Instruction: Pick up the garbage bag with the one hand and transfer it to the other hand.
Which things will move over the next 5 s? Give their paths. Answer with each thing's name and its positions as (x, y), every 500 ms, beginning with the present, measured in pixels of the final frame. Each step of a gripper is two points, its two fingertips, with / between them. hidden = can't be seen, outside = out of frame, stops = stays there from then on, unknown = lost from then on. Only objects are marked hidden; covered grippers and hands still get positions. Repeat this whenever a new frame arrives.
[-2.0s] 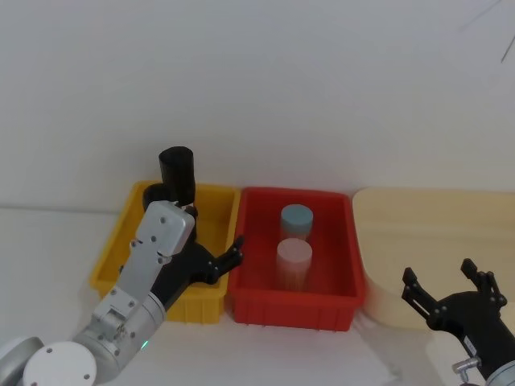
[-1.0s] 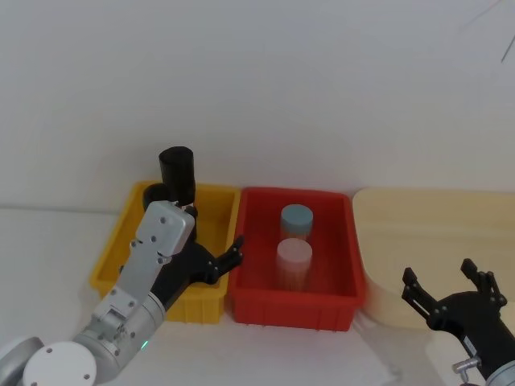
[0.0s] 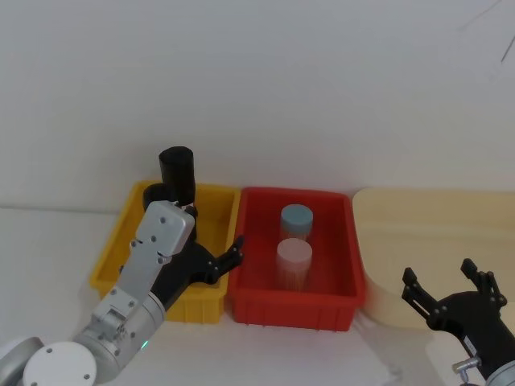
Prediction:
pink-lidded toothpick jar: (294, 265) (294, 265) (294, 265) (294, 265) (294, 265) (294, 265) (293, 265) (293, 265) (289, 265) (298, 250) (342, 202)
robot's right gripper: (406, 272)/(462, 262) (406, 272)/(462, 262) (397, 272)/(452, 259) (363, 276)/(411, 255) (316, 274)/(357, 246) (295, 272)/(333, 241) (282, 266)/(319, 237) (269, 267)/(305, 238) (270, 263)/(294, 243) (278, 252)/(302, 232) (323, 194)/(351, 175)

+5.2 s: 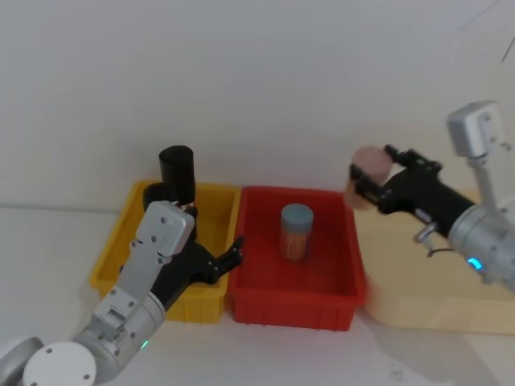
pink-lidded toothpick jar: (367, 178) (395, 199) (423, 220) (427, 244) (425, 268) stops
robot's left gripper: (195, 205)/(243, 235) (195, 205)/(243, 235) (195, 205)/(243, 235) (195, 205)/(243, 235) (195, 205)/(243, 235) (195, 205)/(243, 235) (195, 205)/(243, 235) (205, 201)/(251, 233) (204, 211)/(249, 248) (172, 225)/(220, 261) (138, 217)/(189, 246)
robot's right gripper: (353, 168)/(384, 150) (417, 155)/(452, 141) (417, 201)/(449, 188) (399, 232)/(439, 215) (393, 242)/(437, 223) stops

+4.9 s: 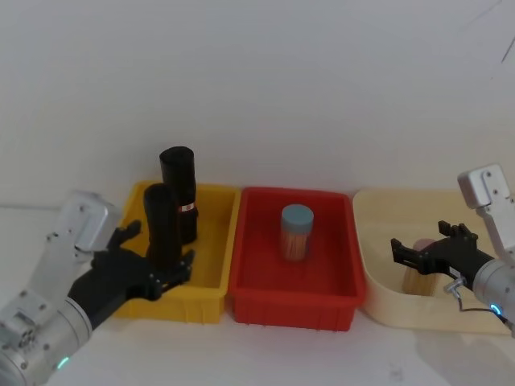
black garbage bag roll: (163, 235) (163, 235) (163, 235) (161, 234) (161, 231) (160, 227) (190, 202) (219, 177) (249, 158) (280, 162) (295, 164)
robot's left gripper: (143, 219)/(193, 250) (126, 209)/(176, 234) (131, 198)/(179, 221) (145, 193)/(188, 215) (159, 196)/(184, 209) (165, 190)/(184, 201) (180, 138)/(197, 148) (210, 107)/(228, 117) (261, 122)/(277, 133) (296, 126)/(312, 136) (309, 127)/(325, 138)
robot's right gripper: (393, 244)/(437, 225) (393, 244)/(437, 225) (393, 244)/(437, 225) (393, 244)/(437, 225) (393, 244)/(437, 225) (393, 244)/(437, 225) (393, 244)/(437, 225) (393, 244)/(437, 225) (393, 244)/(437, 225) (393, 244)/(437, 225) (399, 232)/(444, 212)

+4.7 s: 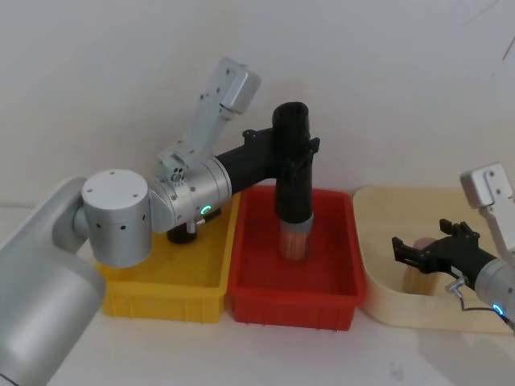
black garbage bag roll: (292, 163) (297, 164) stops
robot's left gripper: (303, 126)/(319, 137) (312, 127)/(327, 138) stops
robot's right gripper: (394, 242)/(438, 223) (398, 224)/(444, 202) (370, 224)/(411, 199) (330, 226)/(365, 200) (304, 217)/(337, 190) (288, 219)/(317, 190) (276, 215)/(304, 186) (261, 216)/(289, 187) (254, 209)/(283, 181) (256, 201)/(286, 174) (261, 195)/(285, 175)

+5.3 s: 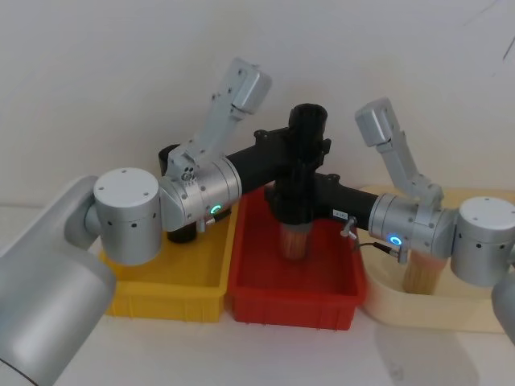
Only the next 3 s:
black garbage bag roll: (300, 164) (300, 164) (316, 167) (352, 172) (407, 162) (446, 178) (450, 213)
robot's left gripper: (315, 128)/(331, 139) (314, 126)/(333, 140) (304, 120)/(342, 147) stops
robot's right gripper: (265, 192)/(282, 177) (266, 192)/(283, 177) (282, 192)/(301, 179) (317, 199)/(337, 187) (376, 183)/(398, 172) (424, 185)/(449, 175) (429, 207)/(468, 191)

